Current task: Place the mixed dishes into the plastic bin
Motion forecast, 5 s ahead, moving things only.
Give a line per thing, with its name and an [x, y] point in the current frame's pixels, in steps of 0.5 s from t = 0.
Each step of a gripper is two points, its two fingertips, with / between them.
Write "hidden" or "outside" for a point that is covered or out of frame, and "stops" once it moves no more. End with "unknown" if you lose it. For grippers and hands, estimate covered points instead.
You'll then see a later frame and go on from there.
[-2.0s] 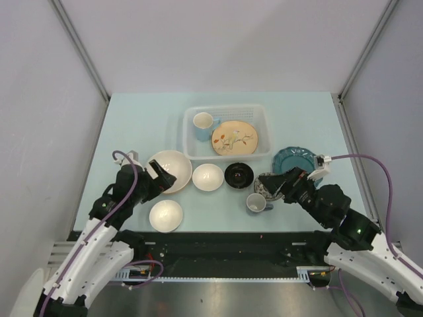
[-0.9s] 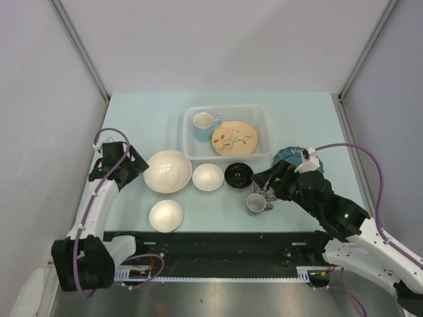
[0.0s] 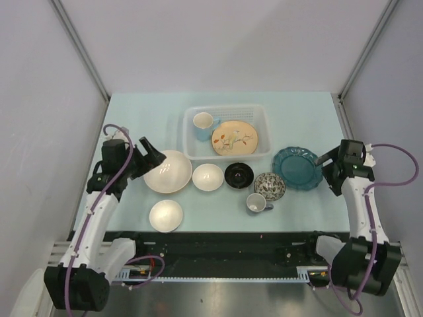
teal scalloped plate: [297, 168] [297, 168] [297, 168] [296, 163] [304, 164] [309, 166] [314, 166] [317, 163] [315, 162] [310, 162] [311, 149]
robot's left gripper: [147, 167]/[165, 156] [166, 162]/[184, 157] [177, 161]/[194, 157] [181, 161]/[198, 158] [205, 151]/[222, 152] [277, 155]/[294, 160] [272, 169]/[290, 174] [257, 139]/[277, 142] [238, 143]/[258, 145] [220, 145]/[240, 146] [214, 153]/[234, 155]
robot's right gripper: [318, 166]/[331, 186] [315, 176]/[325, 196] [310, 171]/[317, 188] [311, 180]/[311, 180] [320, 179]/[320, 180] [322, 182]/[322, 182] [325, 180]/[325, 180] [333, 170]/[333, 170] [329, 168]/[329, 168] [327, 165]/[327, 165] [330, 157]/[330, 157]

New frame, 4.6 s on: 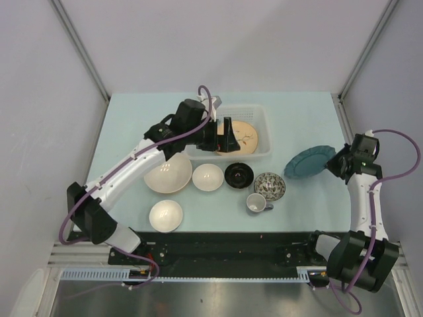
teal scalloped plate: [310, 162] [311, 147] [309, 133] [274, 117] [248, 123] [238, 129] [233, 130] [229, 132] stops
beige plate with bird motif: [235, 139] [235, 139] [235, 139] [235, 139] [235, 139] [234, 139] [231, 138] [227, 135] stops
robot's left gripper: [219, 146]/[239, 147] [214, 153]/[234, 155] [207, 149]/[227, 150] [195, 147]/[216, 146] [181, 153]/[202, 150] [181, 158]/[201, 155] [181, 158]/[201, 155] [180, 158]/[200, 155] [179, 161]/[199, 158] [179, 161]/[199, 158] [174, 161]/[195, 159]
robot's right gripper: [327, 165]/[327, 165] [330, 156]/[330, 156] [331, 132]/[331, 133] [292, 114]/[292, 114] [265, 116]/[265, 116] [251, 123]/[251, 123] [251, 126]/[251, 127] [249, 130]/[249, 130] [244, 142]/[250, 145] [246, 136]/[252, 139] [246, 124]/[258, 128]

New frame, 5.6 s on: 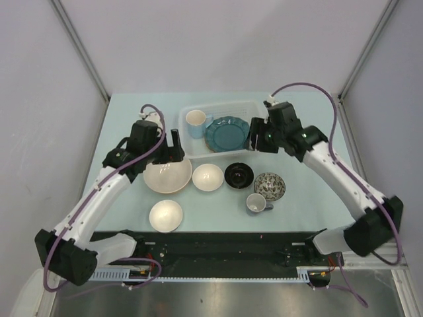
large cream bowl: [168, 172] [168, 172] [167, 173] [164, 177] [156, 175] [153, 160] [172, 152] [197, 158] [210, 149] [223, 125] [229, 123]
robot's left gripper: [160, 155]/[183, 153] [130, 174]/[153, 166] [143, 187]/[151, 184] [138, 188]/[140, 187] [133, 189]/[135, 188] [121, 162]/[123, 160] [150, 154]/[152, 154] [171, 152]/[173, 152] [154, 127]/[177, 122] [140, 141]/[162, 134] [143, 150]/[165, 144]
robot's right gripper: [245, 146]/[258, 148] [240, 170]/[253, 172] [240, 174]/[253, 176] [239, 172]/[251, 174] [234, 169]/[246, 171] [230, 167]/[242, 167] [209, 155]/[223, 156] [214, 157]/[215, 157] [237, 158]/[239, 158] [242, 114]/[243, 115] [249, 127]/[251, 127]

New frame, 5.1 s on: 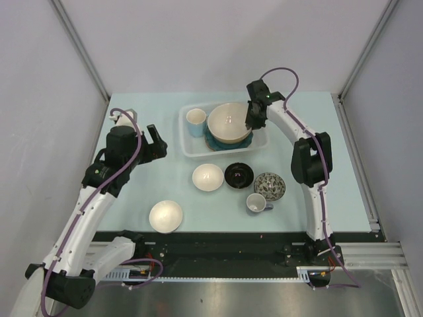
small white bowl: [208, 177] [208, 177] [208, 177] [208, 177] [207, 179] [204, 181] [198, 181] [200, 184] [211, 179] [222, 133] [228, 111]
robot's left gripper: [143, 150]/[165, 144] [145, 151]/[167, 146] [162, 169]/[179, 164] [180, 187]/[193, 182] [188, 184]/[202, 180] [195, 188]/[195, 188] [186, 184]/[186, 184] [185, 186]/[185, 186] [160, 179]/[176, 173] [159, 183]/[175, 176] [161, 185]/[178, 177]
robot's right gripper: [249, 128]/[251, 128] [243, 129]/[251, 131] [243, 108]/[259, 110] [257, 141]/[274, 143] [258, 144]/[275, 147] [256, 144]/[273, 146] [215, 172]/[232, 169] [214, 181]/[215, 181] [227, 177]/[227, 177] [247, 117]/[247, 117] [242, 119]/[242, 119]

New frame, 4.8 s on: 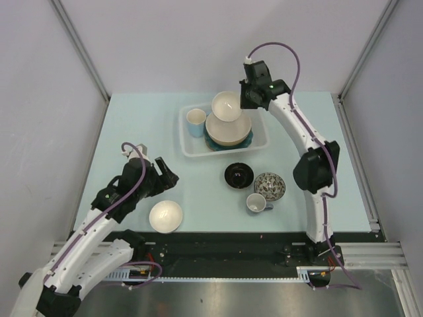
small white bowl: [227, 106] [228, 116] [228, 122] stops
black bowl: [239, 176] [239, 176] [239, 176] [239, 176] [239, 176] [238, 177] [234, 179] [223, 175] [221, 172] [223, 127] [229, 115]
robot's left gripper: [160, 184]/[177, 177] [162, 184]/[179, 177] [166, 184]/[183, 178] [187, 181]/[204, 178] [213, 175]/[229, 174] [222, 179]/[233, 179] [222, 181]/[222, 181] [211, 173]/[211, 173] [195, 165]/[211, 165] [169, 153]/[191, 149] [167, 165]/[188, 162]
robot's right gripper: [243, 107]/[243, 107] [242, 120]/[242, 120] [242, 121]/[244, 121] [238, 122]/[247, 123] [255, 119]/[268, 120] [266, 142]/[278, 144] [263, 140]/[276, 142] [228, 168]/[243, 165] [234, 169]/[234, 169] [236, 128]/[236, 128] [243, 116]/[243, 116]

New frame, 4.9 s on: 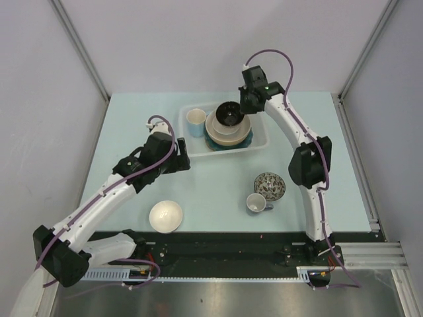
black bowl: [230, 114] [227, 120] stops
floral patterned bowl: [270, 186] [270, 186] [270, 186] [270, 186] [270, 186] [263, 181] [238, 173] [229, 173] [222, 172] [221, 150] [227, 112]
robot's left gripper: [167, 163]/[188, 160] [168, 170]/[189, 167] [169, 169]/[190, 167] [179, 168]/[198, 167] [186, 168]/[204, 167] [189, 171]/[207, 171] [192, 175]/[211, 175] [199, 176]/[217, 176] [207, 176]/[218, 177] [188, 144]/[209, 143] [175, 158]/[195, 155]
robot's right gripper: [243, 113]/[243, 113] [239, 119]/[241, 119] [235, 118]/[247, 119] [282, 145]/[298, 148] [275, 182]/[289, 187] [277, 184]/[277, 184] [251, 171]/[251, 171] [244, 175]/[244, 175] [233, 176]/[233, 176] [234, 144]/[234, 144] [246, 115]/[246, 115]

